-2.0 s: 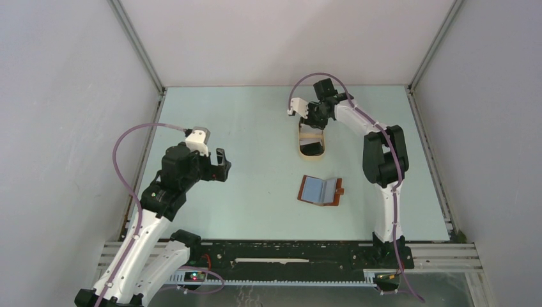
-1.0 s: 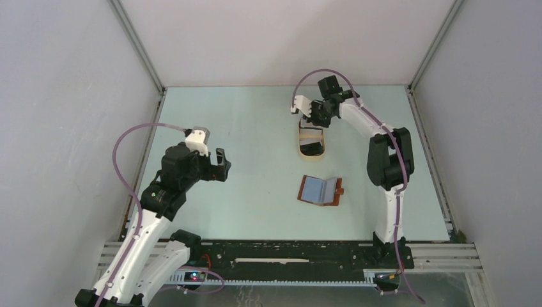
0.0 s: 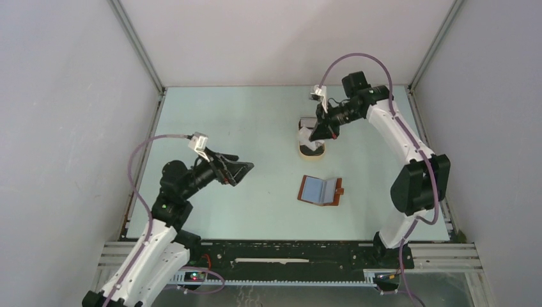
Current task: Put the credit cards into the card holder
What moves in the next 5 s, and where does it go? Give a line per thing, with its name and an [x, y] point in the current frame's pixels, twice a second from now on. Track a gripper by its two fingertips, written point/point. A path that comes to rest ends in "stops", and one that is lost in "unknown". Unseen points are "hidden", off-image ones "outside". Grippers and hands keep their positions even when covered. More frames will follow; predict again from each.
white printed credit card: [309, 138] [307, 170] [303, 169] [296, 174] [286, 183] [282, 187] [283, 189] [290, 194] [299, 201] stops
brown card holder with blue sleeves: [320, 191] [320, 191] [320, 191] [320, 191] [320, 191] [320, 191] [320, 191] [316, 196] [309, 204] stops
robot's left gripper: [239, 157]/[253, 163] [276, 165]/[283, 170] [294, 166]/[296, 168] [295, 166]/[295, 166] [282, 179]/[282, 179] [275, 185]/[275, 185] [278, 186]/[278, 186] [284, 191]/[284, 191] [294, 196]/[294, 196] stops
robot's right gripper: [310, 139]/[310, 139] [307, 171]/[307, 171] [302, 169]/[302, 169] [301, 171]/[301, 170] [323, 173]/[326, 162] [334, 183]/[342, 176] [332, 184]/[341, 182] [329, 183]/[329, 183] [318, 191]/[318, 191] stops

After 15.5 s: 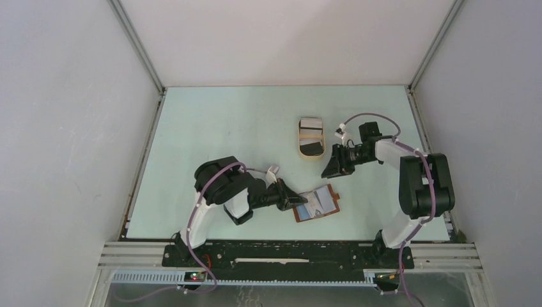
robot's right gripper: [322, 176]/[326, 176] [320, 183]/[322, 182] [325, 193]/[325, 193] [326, 193]/[326, 193] [326, 193]/[326, 193] [325, 193]/[325, 193] [322, 194]/[322, 193] [313, 192]/[313, 192] [302, 209]/[302, 209] [303, 207]/[302, 206] [305, 204]/[305, 204]

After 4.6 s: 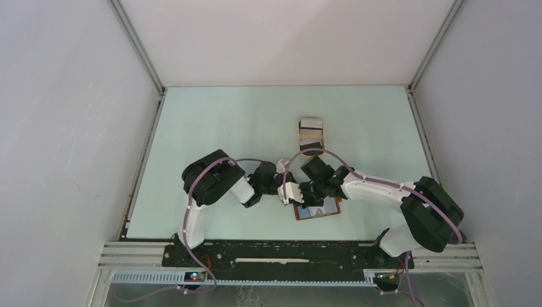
white printed credit card: [323, 205] [324, 205] [324, 205] [326, 201] [328, 198] stops
robot's left gripper: [310, 199]/[311, 199] [310, 200]/[311, 198] [310, 200]/[312, 198] [311, 199]/[312, 197] [311, 199]/[313, 197] [309, 198]/[312, 195] [305, 182]/[308, 181] [267, 143]/[285, 154] [262, 130]/[283, 141] [267, 131]/[286, 141] [268, 133]/[286, 143]
robot's right gripper: [303, 206]/[303, 205] [306, 204]/[306, 203] [309, 203]/[309, 202] [315, 201]/[315, 201] [320, 196]/[320, 195] [325, 191]/[326, 189] [332, 178]/[338, 163] [330, 156]/[337, 134] [322, 131]/[325, 112] [312, 134]/[315, 117] [311, 128]/[314, 111]

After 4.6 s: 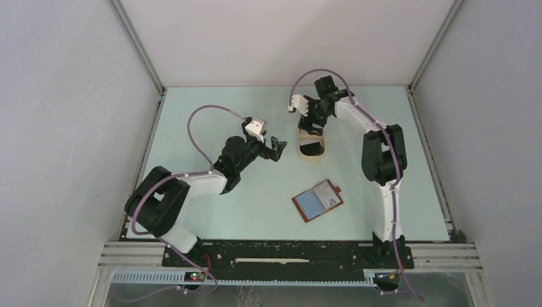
white credit card with black stripe: [311, 125] [311, 125] [311, 125] [311, 126] [311, 127] [311, 128] [312, 127] [312, 127] [311, 126] [315, 126] [319, 150]
robot's left gripper: [267, 132]/[286, 142] [268, 133]/[286, 143] [268, 133]/[286, 143] [268, 133]/[286, 143] [268, 133]/[285, 143] [268, 133]/[286, 143] [268, 133]/[286, 143] [269, 133]/[286, 143] [269, 133]/[286, 142] [270, 131]/[286, 140] [276, 157]/[288, 168]
robot's right gripper: [311, 133]/[313, 116] [311, 128]/[314, 112] [311, 129]/[314, 112] [311, 129]/[314, 114] [313, 127]/[316, 114] [313, 126]/[315, 118] [314, 124]/[314, 122] [314, 125]/[314, 125] [315, 123]/[315, 123] [317, 125]/[317, 125] [326, 150]/[326, 150]

